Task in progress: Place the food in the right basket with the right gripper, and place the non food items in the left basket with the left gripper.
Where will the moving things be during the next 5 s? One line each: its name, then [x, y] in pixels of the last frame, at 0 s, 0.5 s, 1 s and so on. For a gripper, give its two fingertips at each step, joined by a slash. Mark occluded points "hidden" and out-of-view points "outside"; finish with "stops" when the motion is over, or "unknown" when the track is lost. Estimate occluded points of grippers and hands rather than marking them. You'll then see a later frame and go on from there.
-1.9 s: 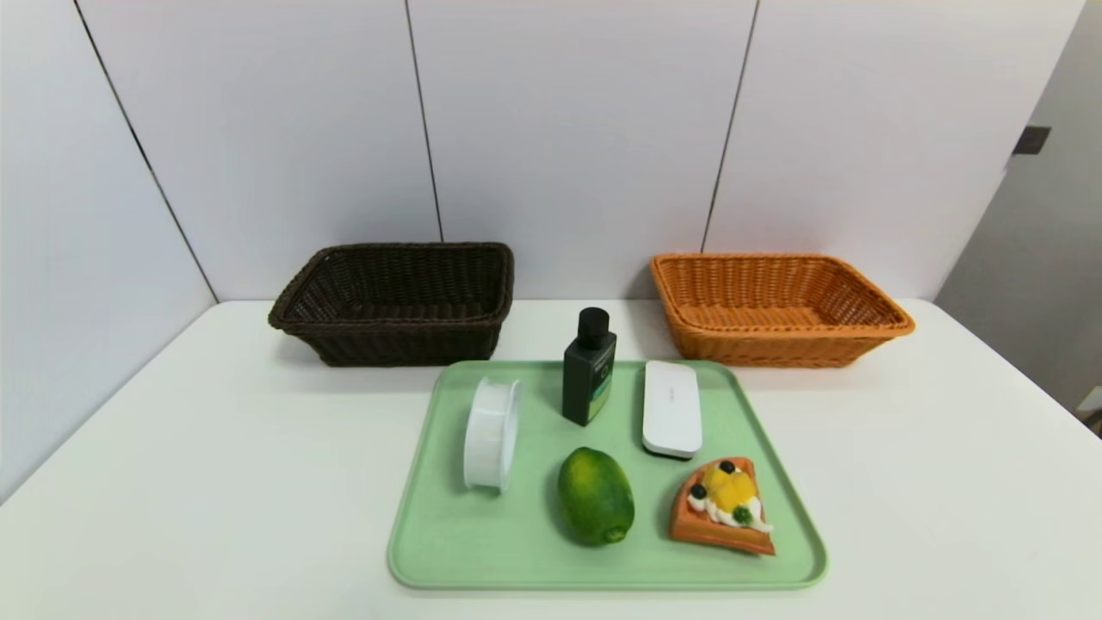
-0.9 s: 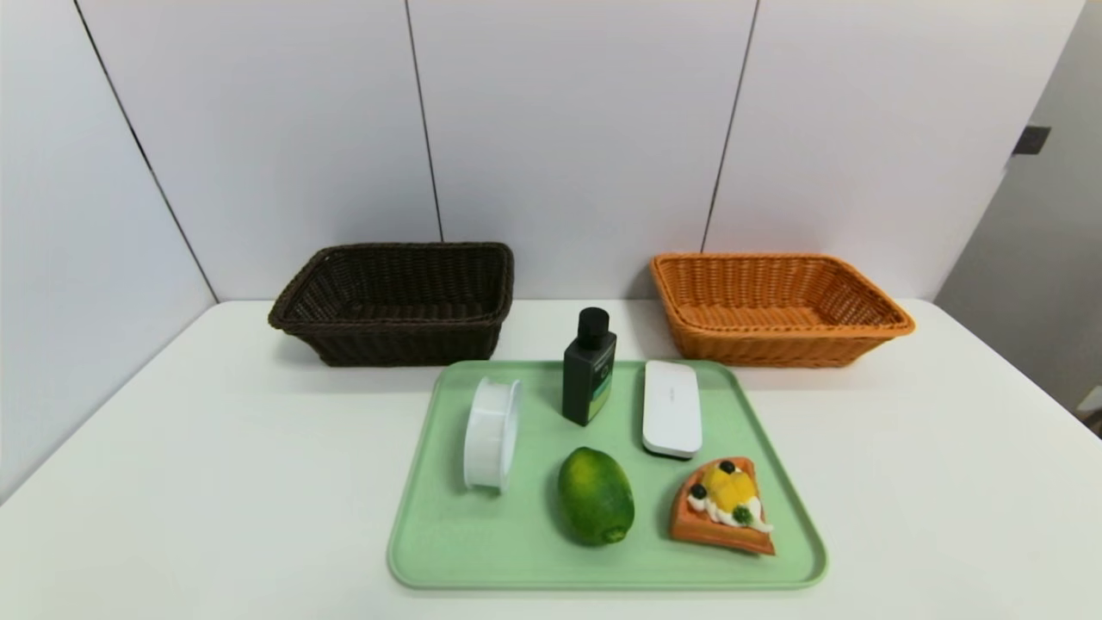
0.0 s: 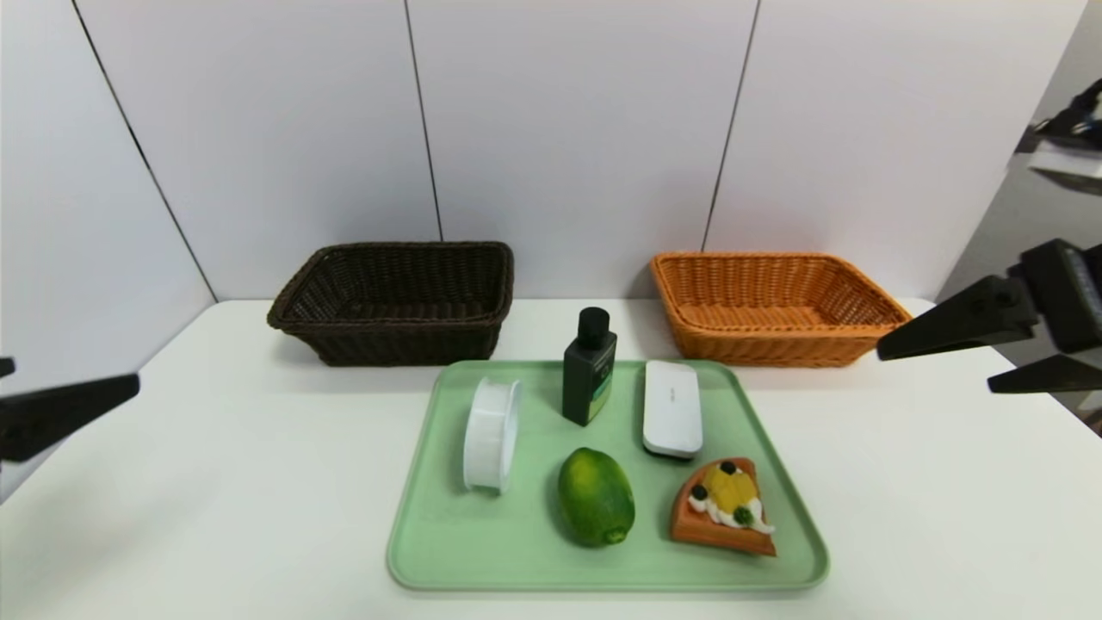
fruit-topped waffle slice: [723, 506] [723, 506] [723, 506] [723, 506] [723, 506] [724, 507] [726, 501] [731, 467] [723, 379] [738, 275] [773, 263]
robot's left gripper: [10, 361]/[133, 369] [243, 301]/[337, 297] [278, 329]/[369, 324] [269, 338]/[362, 332] [258, 336]/[353, 330] [256, 340]/[350, 334] [252, 341]/[347, 334] [250, 345]/[344, 338] [250, 362]/[345, 356] [243, 395]/[339, 391] [257, 378]/[351, 375]
robot's right gripper: [886, 361]/[998, 392] [732, 397]/[844, 440] [695, 442]/[805, 474] [677, 474]/[786, 500] [671, 495]/[780, 516] [685, 507]/[761, 519] [705, 533]/[762, 538] [720, 517]/[777, 522] [703, 361]/[748, 378] [729, 250]/[764, 274] [767, 246]/[795, 269]

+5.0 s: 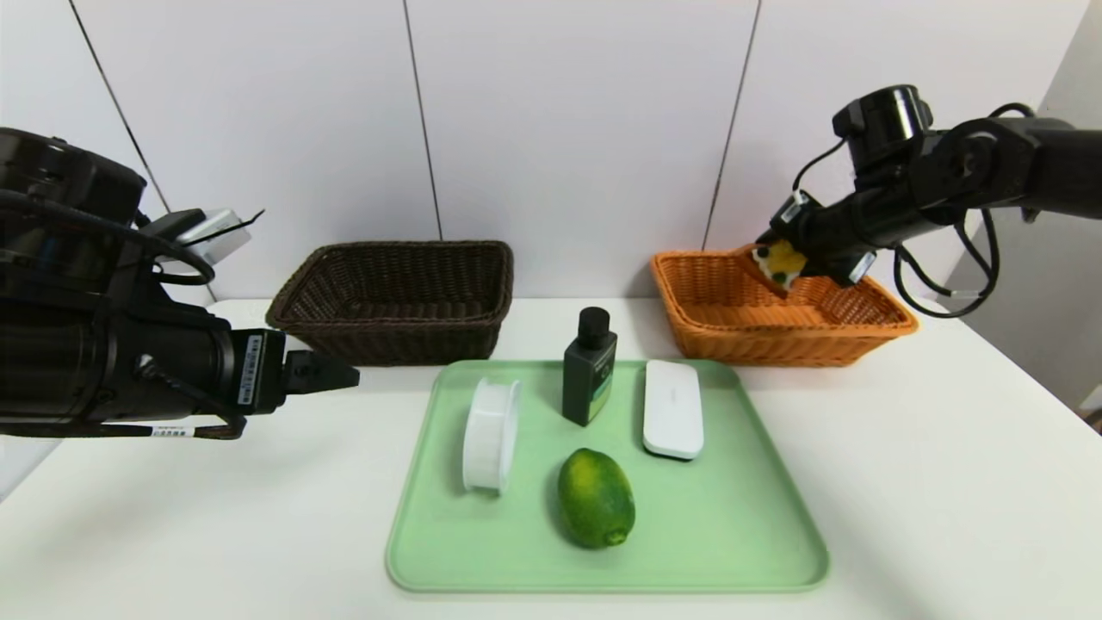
fruit-topped waffle slice: [773, 263] [769, 276] [765, 289] [752, 304] [751, 305] [751, 305] hidden hidden hidden hidden hidden
robot's left gripper: [257, 378]/[351, 375] [276, 351]/[367, 346] [287, 341]/[377, 333] [285, 338]/[376, 330] [277, 336]/[370, 324] [226, 380]/[328, 365] [173, 410]/[281, 407] [192, 387]/[298, 379] [223, 352]/[323, 333] [229, 366]/[330, 353] [233, 350]/[333, 341]
robot's right gripper: [767, 246]/[795, 269] [762, 273]/[787, 295] [757, 279]/[793, 310] [753, 253]/[798, 293] [738, 218]/[788, 264] [630, 244]/[705, 297] [602, 380]/[714, 414] [586, 455]/[699, 464] [565, 482]/[667, 476] [560, 498]/[658, 486] [566, 504]/[647, 493]

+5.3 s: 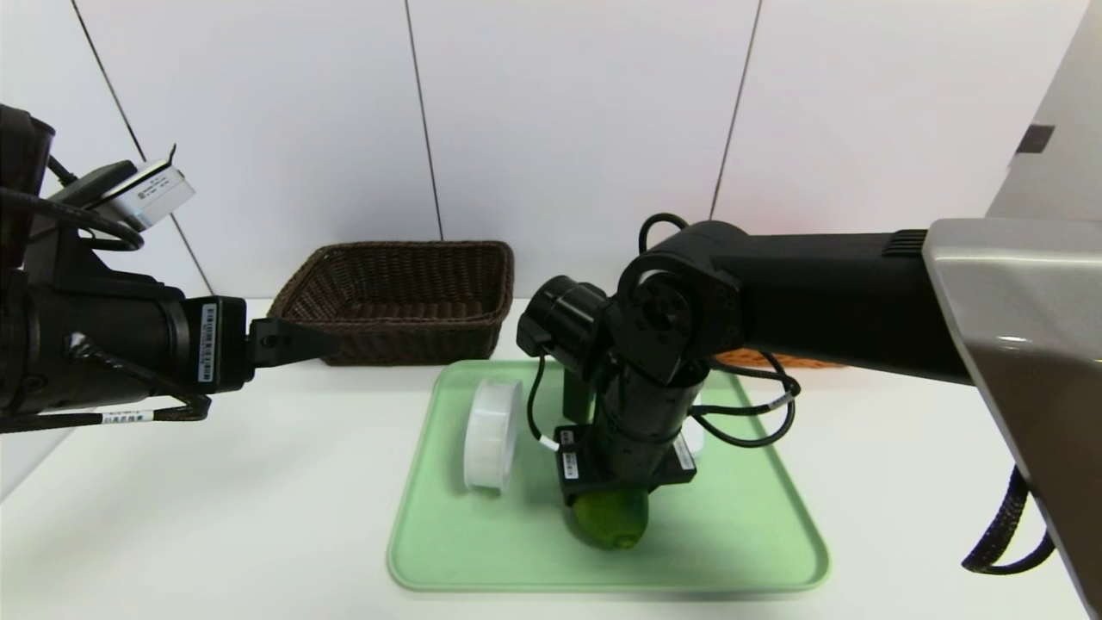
green lime: [608, 501] [641, 393] [680, 269] [770, 218] [799, 258] [810, 284] [796, 297] stops
robot's left gripper: [233, 351]/[332, 343] [222, 362]/[324, 353] [231, 339]/[331, 322] [246, 340]/[345, 323] [254, 346]/[352, 330] [257, 347]/[355, 332] [254, 341]/[352, 325] [263, 314]/[360, 296] [264, 299]/[364, 277] [269, 320]/[371, 304] [262, 359]/[375, 363]
robot's right gripper: [578, 504]/[636, 496] [581, 457]/[642, 454] [647, 246]/[699, 263] [752, 197]/[794, 217] [784, 242]/[822, 261] [796, 270]/[836, 288] [794, 270]/[852, 296] [805, 227]/[879, 254] [842, 230]/[937, 256] [858, 230]/[962, 255] [833, 267]/[941, 270]

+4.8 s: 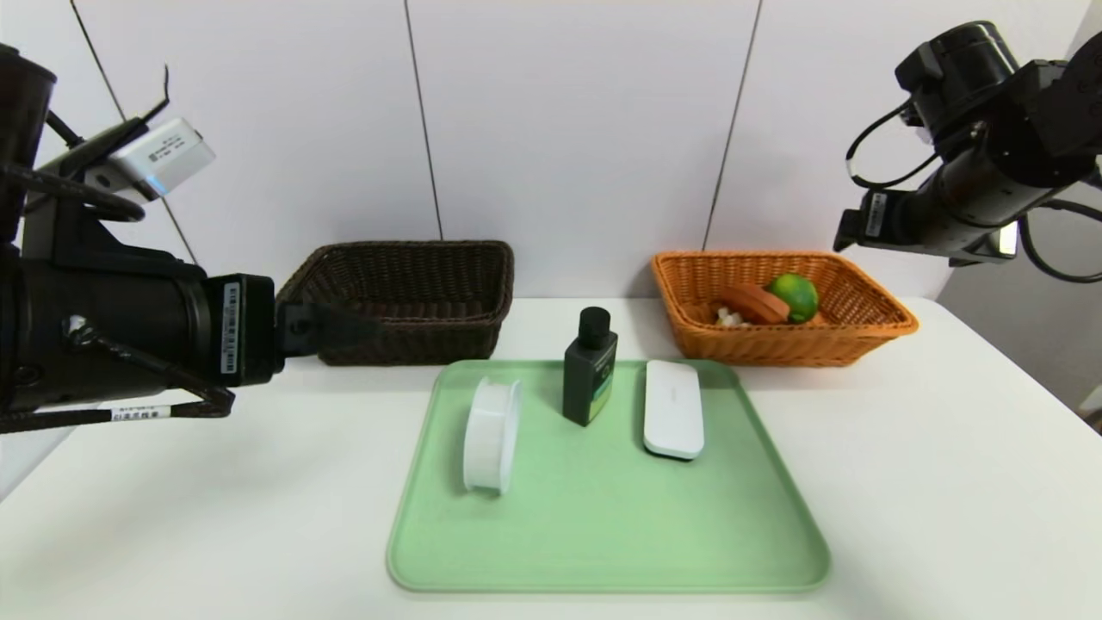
white plastic spool: [491, 434] [491, 434] [491, 434] [491, 434] [491, 434] [490, 434] [488, 434] [492, 399] [429, 254] [345, 165] [322, 192]
robot's left gripper: [266, 336]/[372, 328] [297, 366]/[413, 377] [370, 374]/[486, 386] [422, 393]/[529, 413] [432, 404]/[528, 421] [451, 407]/[539, 420] [470, 419]/[523, 427] [480, 406]/[509, 409] [433, 251]/[469, 247] [315, 168]/[346, 158] [316, 234]/[341, 226]
robot's right gripper: [851, 249]/[962, 261] [806, 278]/[909, 274] [839, 271]/[958, 262] [864, 277]/[989, 269] [849, 271]/[970, 264] [841, 274]/[960, 266] [839, 276]/[956, 268] [838, 277]/[955, 268] [839, 279]/[957, 272] [834, 270]/[951, 264] [833, 268]/[949, 262]

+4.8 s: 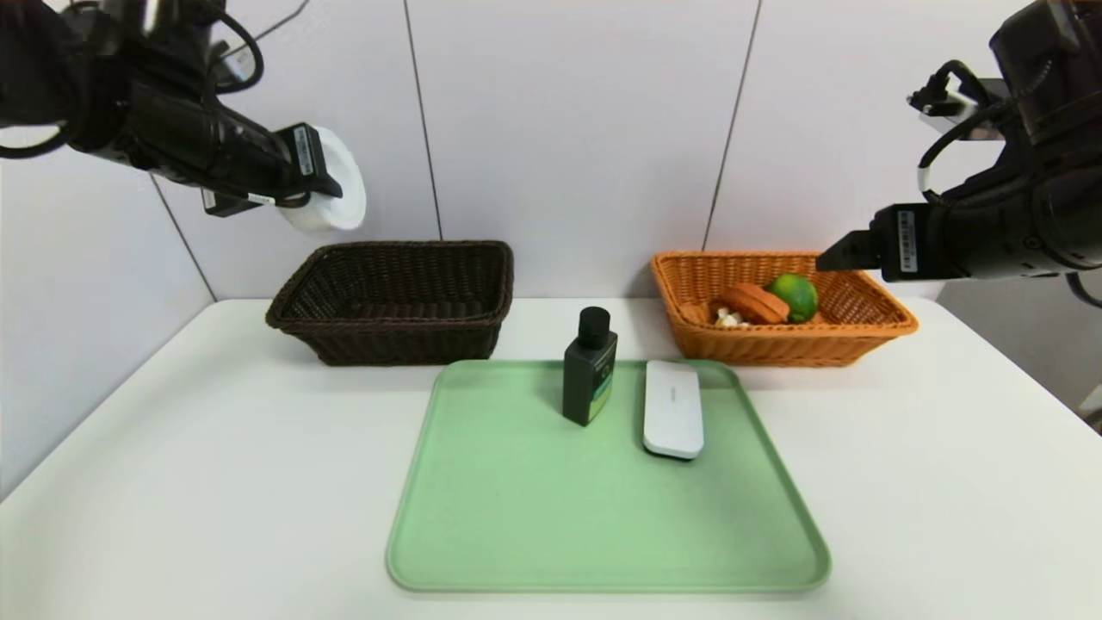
white plastic spool: [320, 179] [325, 212] [329, 246] [332, 274] [331, 286] [329, 298] stops
robot's left gripper: [308, 199]/[335, 190] [318, 260]/[341, 254] [318, 275]/[340, 269] [325, 286]/[347, 280] [318, 295]/[358, 284] [291, 218]/[356, 203] [284, 247]/[370, 235] [376, 338]/[458, 347] [448, 395]/[530, 428] [514, 381]/[594, 414] [523, 390]/[600, 425]
robot's right gripper: [833, 268]/[949, 262] [833, 268]/[949, 263] [833, 270]/[949, 264] [834, 269]/[949, 263] [834, 268]/[950, 262] [834, 268]/[950, 263] [834, 268]/[950, 262] [834, 256]/[950, 253] [826, 245]/[938, 244] stops

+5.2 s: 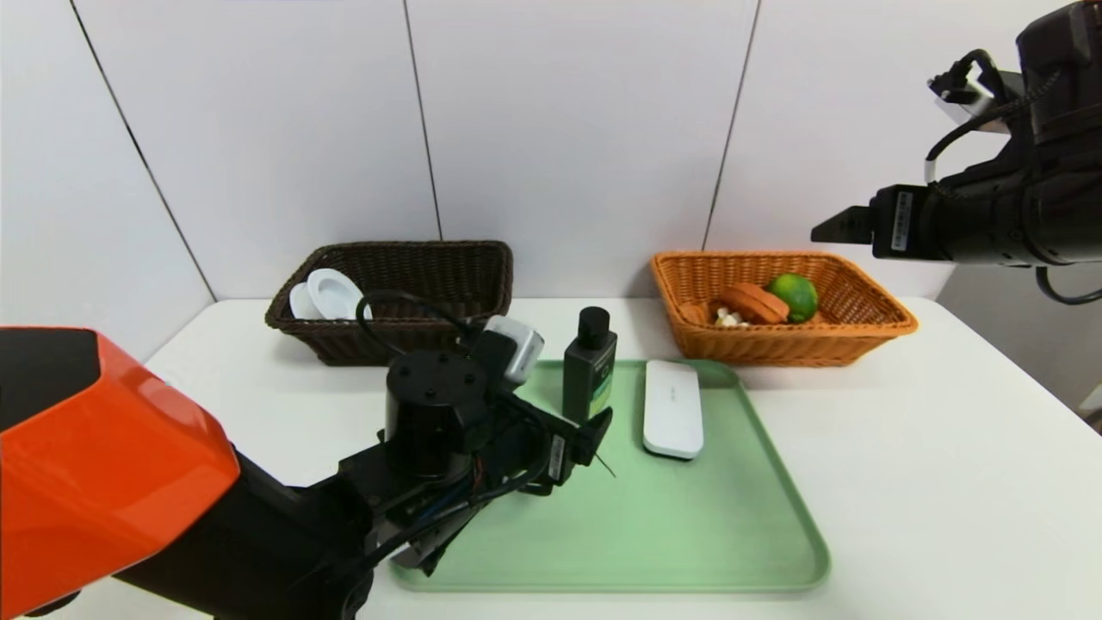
dark bottle with green label: [589, 369] [589, 369] [589, 369] [588, 368] [579, 358] [580, 277] [526, 136] [412, 123] [361, 186] [378, 247] [391, 284]
robot's left gripper: [531, 378]/[608, 413] [552, 359]/[627, 390] [565, 349]/[637, 377] [564, 346]/[625, 370] [579, 347]/[603, 356] [582, 282]/[609, 290] [549, 137]/[583, 138] [407, 135]/[437, 131] [353, 196]/[379, 193] [378, 254]/[400, 251] [380, 275]/[418, 271]
robot's right gripper: [827, 238]/[934, 243] [838, 239]/[942, 246] [834, 230]/[936, 235] [834, 235]/[936, 239] [834, 238]/[936, 242] [842, 244]/[945, 249] [852, 240]/[957, 250] [871, 245]/[981, 258] [862, 248]/[971, 258] [859, 257]/[969, 267] [858, 262]/[968, 272]

